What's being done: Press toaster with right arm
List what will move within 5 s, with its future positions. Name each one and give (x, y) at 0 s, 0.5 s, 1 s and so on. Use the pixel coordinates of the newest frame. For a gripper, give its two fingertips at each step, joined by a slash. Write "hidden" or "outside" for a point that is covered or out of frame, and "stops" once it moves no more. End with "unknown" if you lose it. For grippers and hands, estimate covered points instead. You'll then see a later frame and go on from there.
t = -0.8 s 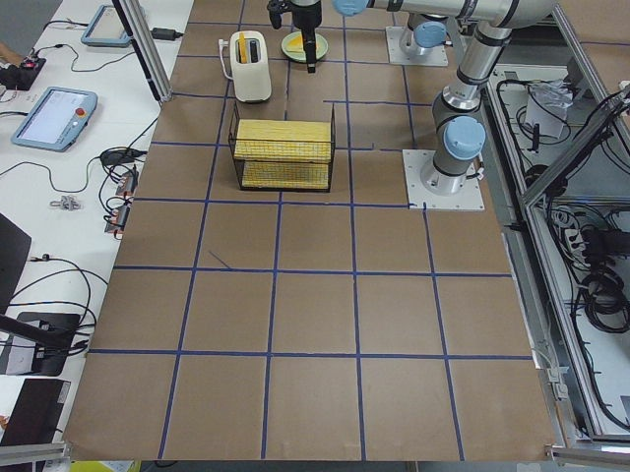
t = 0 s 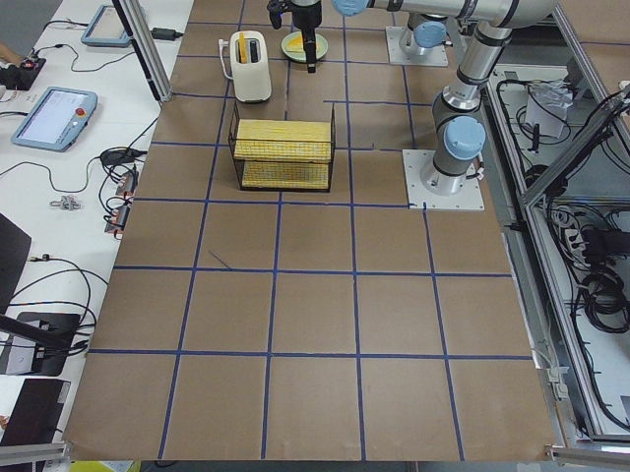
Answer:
left gripper: outside outside outside (254, 5)/(256, 5) (252, 17)/(254, 17) (250, 24)/(252, 24) (247, 27)/(249, 27) (245, 28)/(247, 28) (244, 32)/(246, 32) (244, 37)/(246, 37) (244, 41)/(246, 41)

